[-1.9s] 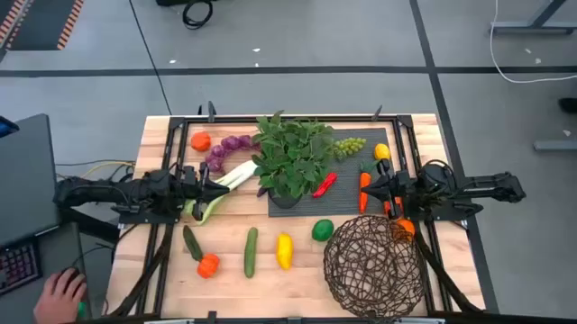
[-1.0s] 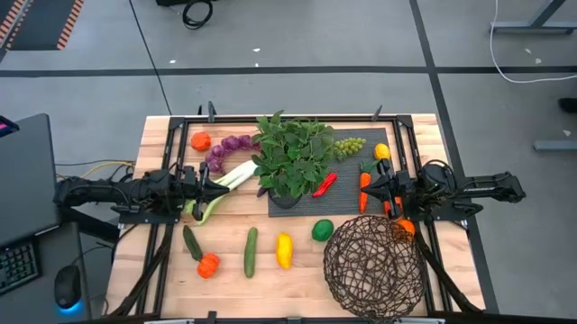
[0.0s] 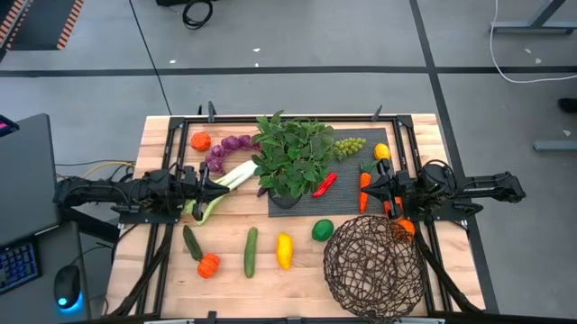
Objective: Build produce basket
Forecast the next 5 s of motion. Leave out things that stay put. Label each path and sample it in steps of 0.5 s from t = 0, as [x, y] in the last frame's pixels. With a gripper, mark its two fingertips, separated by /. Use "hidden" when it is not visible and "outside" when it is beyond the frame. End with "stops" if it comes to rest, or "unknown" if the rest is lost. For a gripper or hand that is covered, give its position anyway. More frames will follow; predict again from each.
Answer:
robot's left gripper: [230, 189]/[230, 191] [230, 189]/[230, 191] [233, 183]/[232, 185] [248, 163]/[248, 164] [252, 149]/[252, 151] [265, 143]/[265, 147] [262, 131]/[262, 145] [234, 114]/[239, 126] [232, 115]/[236, 127] [228, 115]/[234, 126] [212, 125]/[222, 133]
robot's right gripper: [360, 189]/[360, 188] [360, 189]/[360, 188] [360, 189]/[360, 188] [360, 189]/[360, 188] [359, 181]/[359, 180] [379, 149]/[379, 148] [381, 121]/[381, 120] [372, 82]/[373, 82] [373, 78]/[373, 78] [369, 77]/[373, 75] [367, 66]/[379, 64]

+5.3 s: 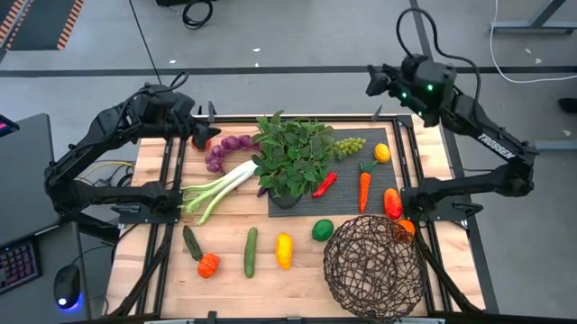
light green cucumber: [251, 252] [251, 252] [251, 252] [251, 252] [252, 252] [252, 253] [269, 247] [289, 240] [310, 229] [329, 213] [327, 226]
robot's left gripper: [210, 124]/[221, 130] [207, 122]/[219, 127] [216, 170]/[226, 177] [225, 204]/[236, 209] [233, 231]/[247, 234] [244, 255]/[260, 256] [247, 254]/[261, 255] [278, 255]/[284, 255] [312, 228]/[317, 231] [331, 215]/[334, 217] [329, 225]/[331, 227]
robot's right gripper: [369, 67]/[383, 66] [363, 97]/[377, 97] [365, 122]/[379, 119] [371, 153]/[384, 150] [376, 179]/[388, 171] [382, 191]/[390, 179] [383, 192]/[391, 180] [382, 202]/[388, 192] [370, 208]/[374, 199] [330, 204]/[334, 198] [313, 215]/[317, 209]

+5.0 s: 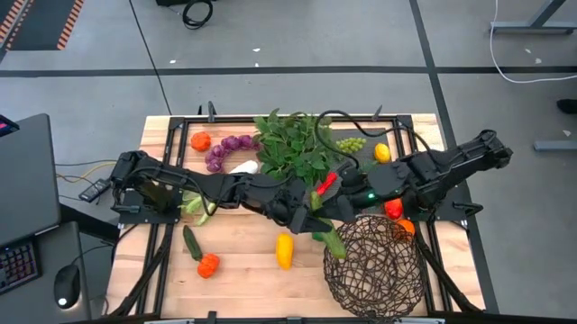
light green cucumber: [327, 226] [325, 230] [346, 239] [365, 246] [375, 249] [376, 254] stops
robot's left gripper: [329, 225]/[331, 227] [326, 233]/[328, 237] [310, 253]/[309, 257] [295, 258]/[296, 263] [272, 240]/[277, 250] [241, 230]/[245, 243] [227, 245]/[232, 258] [216, 279]/[224, 288] [200, 265]/[213, 276] [197, 258]/[213, 274] [198, 267]/[211, 280]
robot's right gripper: [313, 215]/[317, 209] [315, 220]/[318, 215] [329, 229]/[330, 227] [380, 244]/[382, 239] [375, 243]/[382, 232] [370, 250]/[384, 238] [367, 261]/[378, 246] [374, 275]/[376, 253] [379, 286]/[380, 263] [382, 288]/[384, 267] [382, 288]/[384, 267]

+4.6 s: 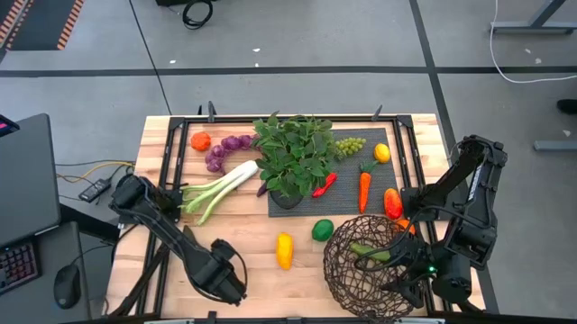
small orange pumpkin: hidden hidden hidden hidden hidden [277, 248] [303, 235] [315, 239] [318, 240] [319, 241] [311, 255]
robot's left gripper: [198, 263]/[214, 279] [198, 268]/[211, 281] [203, 262]/[217, 275] [207, 257]/[222, 267] [220, 255]/[232, 263] [263, 253]/[275, 261] [305, 230]/[310, 248] [317, 238]/[320, 253] [320, 240]/[323, 252] [320, 242]/[321, 255] [317, 250]/[316, 265]
robot's right gripper: [382, 288]/[384, 267] [382, 289]/[384, 268] [380, 287]/[384, 268] [381, 289]/[384, 269] [378, 286]/[382, 267] [365, 271]/[368, 255] [355, 249]/[358, 239] [327, 240]/[329, 222] [316, 252]/[317, 234] stops

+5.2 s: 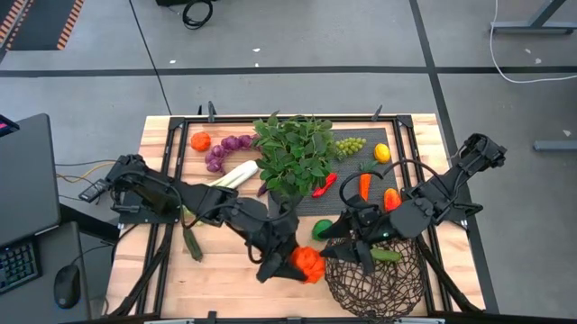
small orange pumpkin: [307, 265] [311, 256] [313, 254] [317, 248] [321, 248] [353, 252] [367, 260] [368, 285] [370, 295] stops
robot's left gripper: [309, 262]/[306, 277] [312, 257]/[310, 272] [317, 252]/[315, 266] [320, 248]/[319, 261] [318, 249]/[318, 261] [305, 264]/[304, 277] [300, 251]/[303, 266] [286, 240]/[295, 254] [276, 258]/[289, 269] [272, 250]/[288, 256] [276, 245]/[296, 250]
robot's right gripper: [320, 253]/[318, 237] [322, 251]/[320, 237] [320, 255]/[316, 232] [312, 250]/[310, 231] [317, 253]/[315, 237] [348, 253]/[348, 237] [381, 266]/[387, 249] [378, 262]/[388, 239] [369, 253]/[378, 230] stops

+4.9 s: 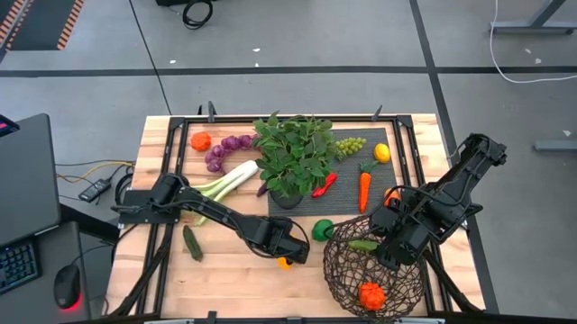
light green cucumber: [372, 247] [372, 247] [372, 247] [372, 247] [373, 247] [373, 248] [375, 250] [380, 253] stops
yellow mango: [285, 250] [284, 250] [285, 250] [288, 250] [314, 253] [330, 246] [348, 253] [363, 272] stops
robot's left gripper: [277, 246]/[296, 252] [273, 243]/[296, 249] [275, 250]/[296, 256] [281, 256]/[293, 260] [305, 257]/[318, 262] [333, 250]/[344, 255] [337, 237]/[348, 248] [333, 255]/[341, 266] [297, 250]/[307, 261] [266, 242]/[274, 254] [262, 235]/[268, 247]
robot's right gripper: [371, 252]/[376, 227] [371, 251]/[376, 225] [372, 251]/[377, 226] [376, 249]/[383, 225] [384, 248]/[394, 228] [386, 246]/[396, 227] [384, 246]/[395, 228] [373, 240]/[383, 220] [363, 214]/[380, 200] [359, 204]/[377, 194] [353, 197]/[371, 189]

